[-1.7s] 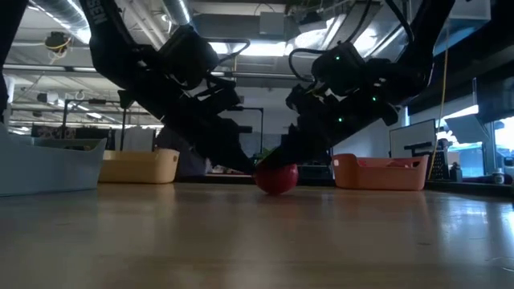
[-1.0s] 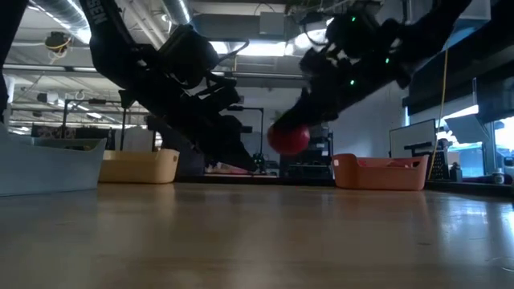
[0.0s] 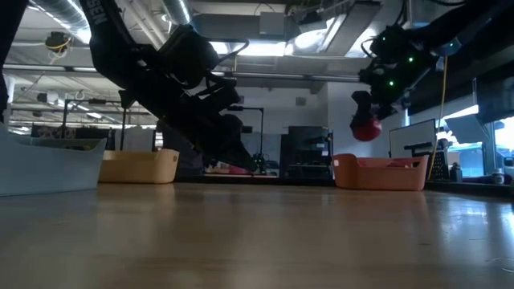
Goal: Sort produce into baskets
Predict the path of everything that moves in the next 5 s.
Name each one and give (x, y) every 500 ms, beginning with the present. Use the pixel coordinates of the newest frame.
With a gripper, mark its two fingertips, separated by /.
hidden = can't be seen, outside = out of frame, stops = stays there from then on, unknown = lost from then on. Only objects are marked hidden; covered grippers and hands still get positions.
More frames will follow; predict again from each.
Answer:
red apple: (366, 128) (370, 147) (373, 162) (372, 162) hidden hidden hidden hidden hidden hidden hidden
robot's right gripper: (355, 125)/(366, 124) (361, 154)/(373, 151) (361, 164)/(374, 159) (360, 161)/(375, 155) (350, 135)/(363, 132) (351, 121)/(358, 123) (403, 127)/(402, 134) (472, 142)/(482, 139) (500, 155)/outside outside outside

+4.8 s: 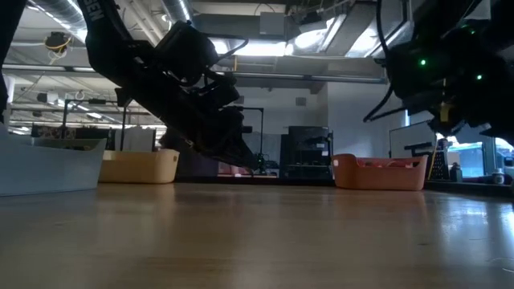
green cucumber: hidden hidden (467, 188) (435, 178) (395, 165) (354, 153) (300, 108) (279, 76) (274, 73) (270, 70) (269, 68)
robot's left gripper: (244, 165)/(257, 167) (244, 164)/(258, 166) (244, 164)/(257, 166) (244, 164)/(258, 165) (243, 165)/(259, 162) (245, 112)/(259, 101) (230, 92)/(239, 74) (246, 83)/(253, 57) (251, 65)/(257, 35) (260, 48)/(265, 16) (268, 53)/(273, 34)
robot's right gripper: outside outside (485, 202)/(494, 199) (460, 200)/(466, 197) (450, 198)/(450, 195) (373, 172)/(374, 171) (309, 131)/(311, 132) (279, 102)/(281, 105) (271, 97)/(272, 100) (267, 88)/(267, 93) (266, 87)/(267, 92)

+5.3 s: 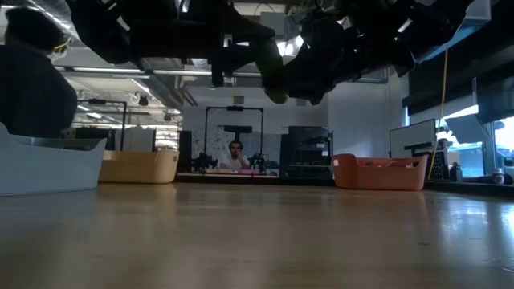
green cucumber: (269, 67) (249, 63) (182, 100) (153, 116) (137, 131) (134, 139) (131, 147) (128, 153) stops
robot's left gripper: (269, 49)/(272, 34) (252, 47)/(257, 33) (192, 83)/(201, 79) (163, 103)/(172, 105) (148, 119)/(157, 125) (135, 135)/(142, 143) (131, 144)/(138, 153) (137, 143)/(144, 155) (150, 137)/(154, 151) (178, 113)/(186, 116) (196, 106)/(198, 100)
robot's right gripper: (266, 85)/(267, 92) (304, 99)/(305, 111) (323, 149)/(326, 151) (317, 160)/(320, 161) (312, 157)/(315, 158) (311, 156)/(314, 156) (311, 156)/(314, 157) (311, 156)/(314, 157) (311, 156)/(314, 157) (311, 155)/(314, 158) (327, 132)/(325, 139)

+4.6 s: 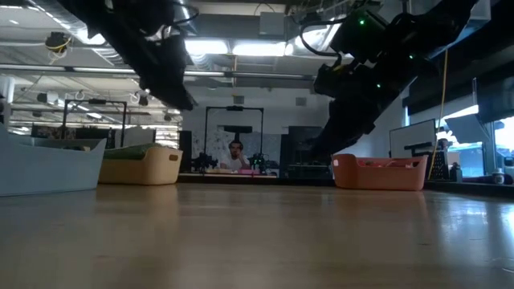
light green gourd: hidden hidden hidden hidden hidden hidden hidden (455, 177) (367, 176) (327, 181) (324, 181)
robot's left gripper: (184, 109)/(192, 110) (197, 107)/(199, 100) (196, 109)/(198, 101) (196, 110)/(198, 101) (196, 109)/(199, 101) (203, 100)/(206, 91) (203, 100)/(206, 91) (206, 98)/(209, 88) (224, 119)/(228, 109) (233, 130)/(238, 121) (240, 123)/(244, 113)
robot's right gripper: (312, 155)/(315, 158) (339, 122)/(335, 131) (509, 77)/(468, 104) outside outside outside outside (467, 180)/(445, 168) (354, 178)/(345, 170) (329, 186)/(319, 179) (351, 186)/(332, 173)

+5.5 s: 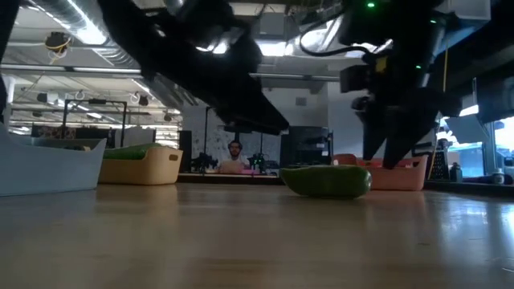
light green gourd: (326, 181) (326, 181) (329, 181) (306, 148) (262, 92) (197, 106) (157, 139) (148, 148) (148, 153) stops
robot's left gripper: (279, 131)/(285, 126) (308, 165)/(315, 166) (303, 191)/(308, 194) (289, 168)/(291, 168) (243, 103)/(246, 102) (180, 113)/(184, 112) (138, 144)/(144, 146) (128, 147)/(136, 150) (128, 146)/(140, 149) (162, 125)/(170, 120) (168, 126)/(174, 119)
robot's right gripper: (385, 165)/(367, 158) (386, 178)/(376, 172) (382, 181)/(374, 176) (382, 181)/(375, 175) (381, 181)/(375, 175) (379, 180)/(374, 174) (373, 176)/(368, 171) (372, 176)/(367, 171) (371, 175)/(366, 170) (389, 152)/(380, 152) (491, 116)/(462, 120)

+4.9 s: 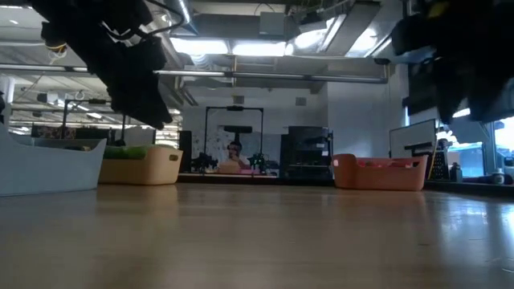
round red fruit: hidden hidden hidden hidden hidden hidden (458, 106) (401, 115) (396, 136) (390, 158) (387, 166)
robot's left gripper: (164, 128)/(170, 121) (175, 119)/(181, 109) (178, 116)/(183, 105) stops
robot's right gripper: (470, 118)/(445, 122) outside outside outside outside outside (458, 96)/(446, 92) (396, 110)/(396, 104) (385, 137)/(391, 132) (389, 154)/(397, 149) (392, 166)/(402, 159)

